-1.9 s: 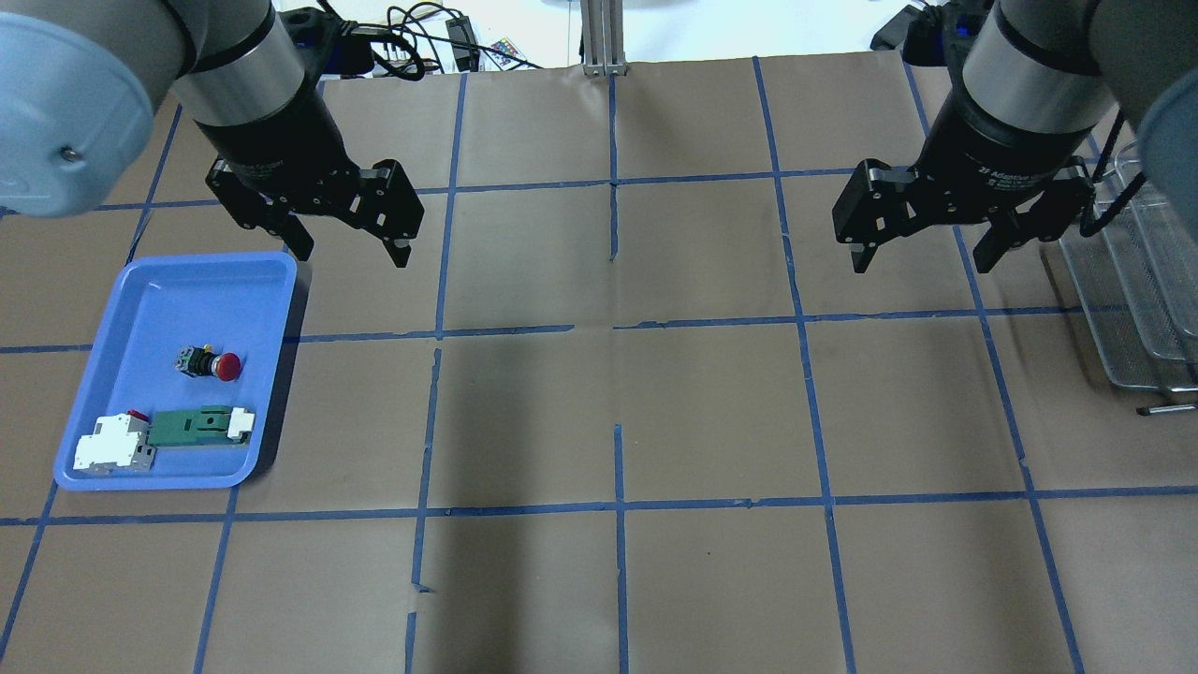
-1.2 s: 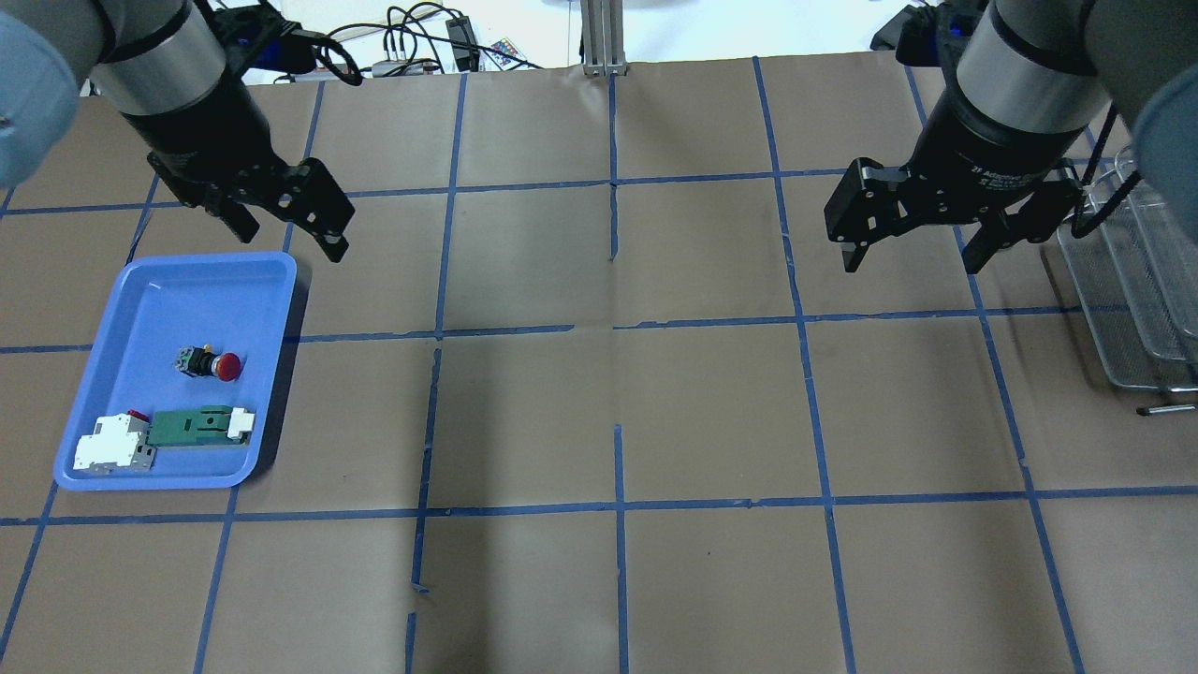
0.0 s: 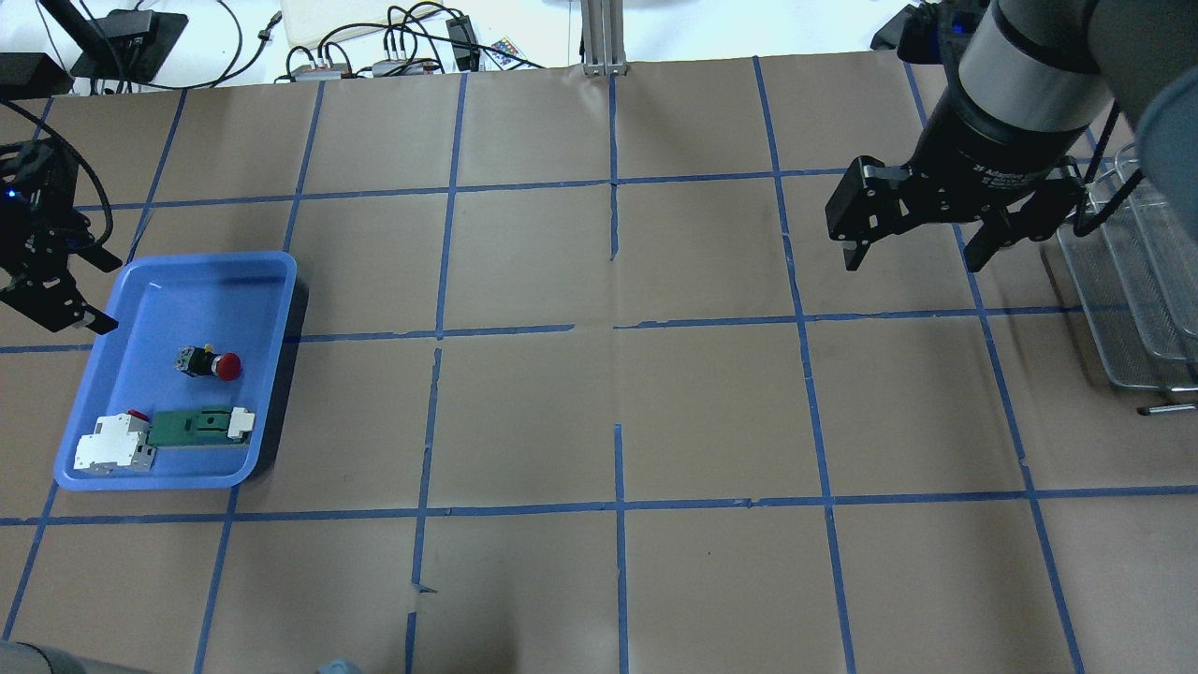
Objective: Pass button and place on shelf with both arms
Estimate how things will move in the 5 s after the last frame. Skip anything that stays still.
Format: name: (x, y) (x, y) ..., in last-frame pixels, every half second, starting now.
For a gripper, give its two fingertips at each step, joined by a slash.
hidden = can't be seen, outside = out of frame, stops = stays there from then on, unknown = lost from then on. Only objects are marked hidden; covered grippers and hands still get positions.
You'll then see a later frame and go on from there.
red-capped push button: (208, 363) (208, 363) (208, 363) (208, 363) (208, 364) (231, 336) (291, 289) (420, 244) (548, 202) (634, 216) (684, 224)
robot's left gripper: (113, 270)/(109, 326) (148, 280)/(130, 342) (181, 299)/(158, 360) (193, 333)/(168, 390) (196, 357)/(183, 385) (196, 344)/(184, 369) (273, 279)/(261, 304) (406, 226)/(398, 253) (524, 208)/(520, 235) (608, 220)/(607, 249) (658, 229)/(659, 260)
robot's right gripper: (855, 263)/(965, 265) (854, 263)/(965, 265) (854, 263)/(964, 265) (854, 263)/(964, 265) (854, 266)/(964, 268) (853, 266)/(960, 263) (814, 233)/(904, 206) (815, 235)/(881, 185) (827, 242)/(871, 187) (817, 235)/(853, 174) (783, 225)/(802, 157)

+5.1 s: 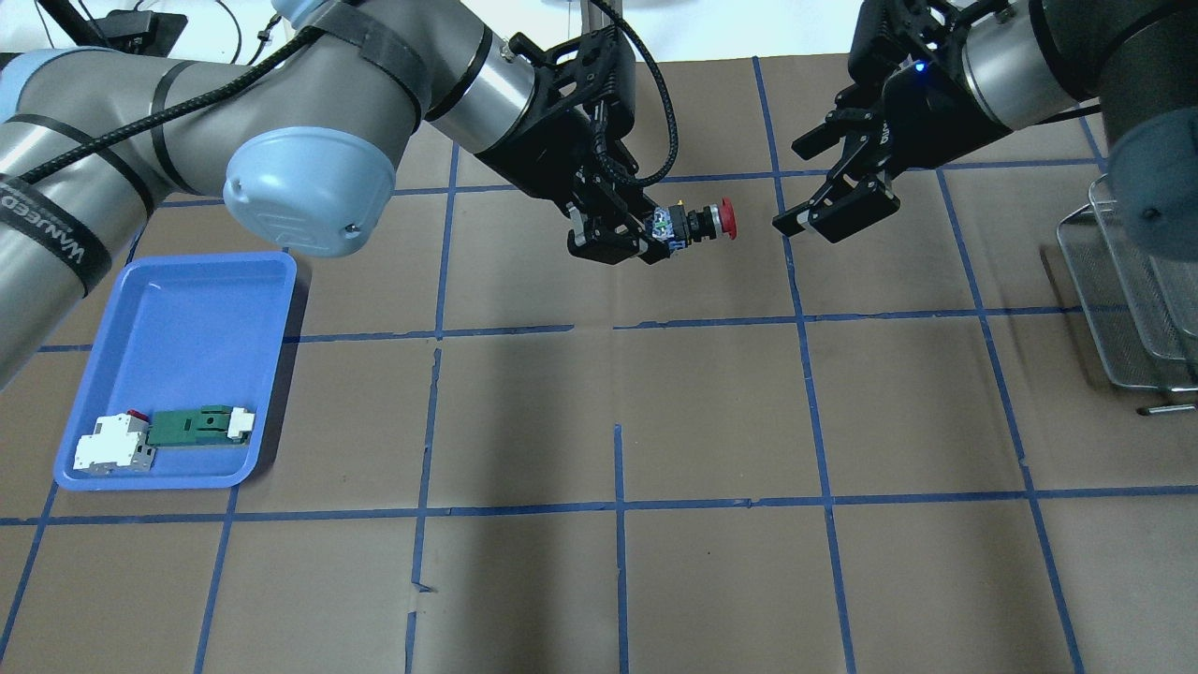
red-capped push button: (691, 225) (698, 217) (699, 214) (700, 211) (700, 209) (700, 206) (700, 206) (700, 204) (699, 201) (698, 206) (795, 192)
robot's left gripper: (662, 227)/(662, 259) (667, 221)/(670, 252) (668, 219)/(671, 251) (668, 217)/(671, 250) (668, 216)/(671, 248) (668, 211)/(671, 244) (668, 212)/(671, 245) (668, 212)/(671, 245) (667, 210)/(671, 243) (657, 185)/(664, 253) (635, 179)/(647, 257)
robot's right gripper: (780, 225)/(798, 156) (761, 239)/(773, 168) (743, 237)/(755, 164) (718, 233)/(729, 158) (711, 234)/(721, 158) (709, 239)/(719, 164) (710, 238)/(721, 161) (705, 231)/(714, 173) (706, 222)/(712, 182) (707, 218)/(713, 183) (718, 216)/(723, 182)

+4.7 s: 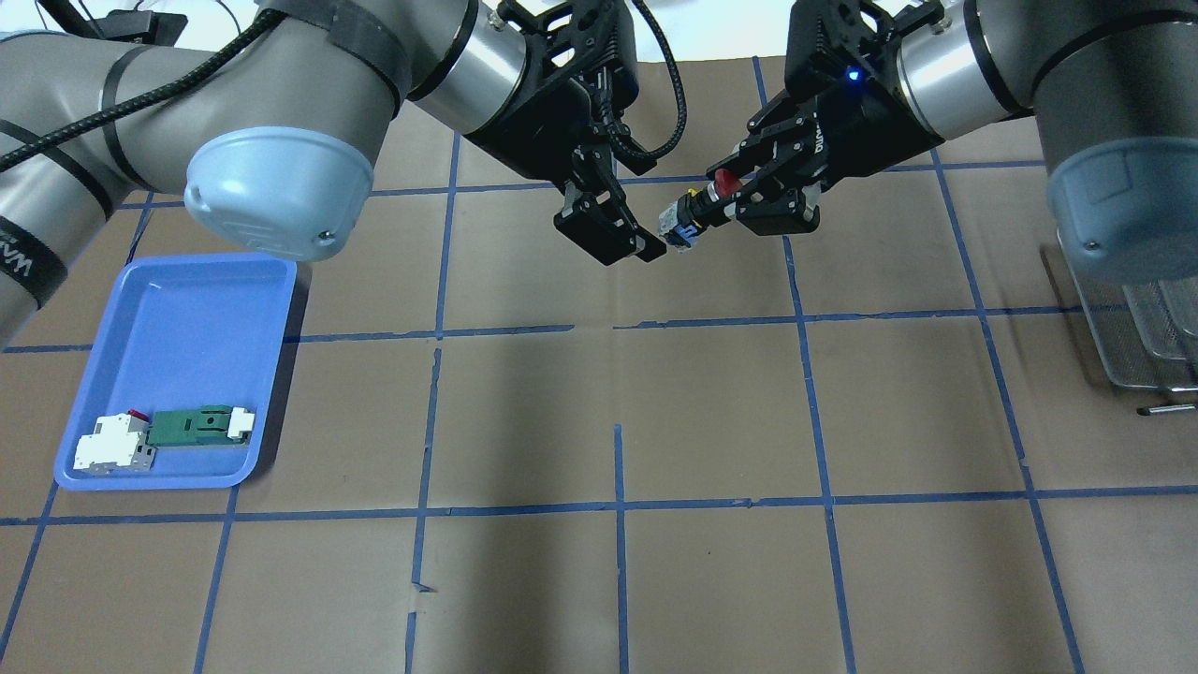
red-capped push button: (698, 208) (842, 184) (985, 161) hidden hidden hidden hidden hidden hidden hidden hidden
robot's left gripper: (652, 176)/(660, 255) (606, 186)/(623, 262) (461, 218)/(511, 275) (384, 231)/(467, 259) (361, 229)/(448, 253) stops
robot's right gripper: (708, 217)/(713, 182) (734, 213)/(739, 179) (914, 162)/(925, 129) (1194, 171)/outside outside outside outside outside outside outside (1174, 238)/outside

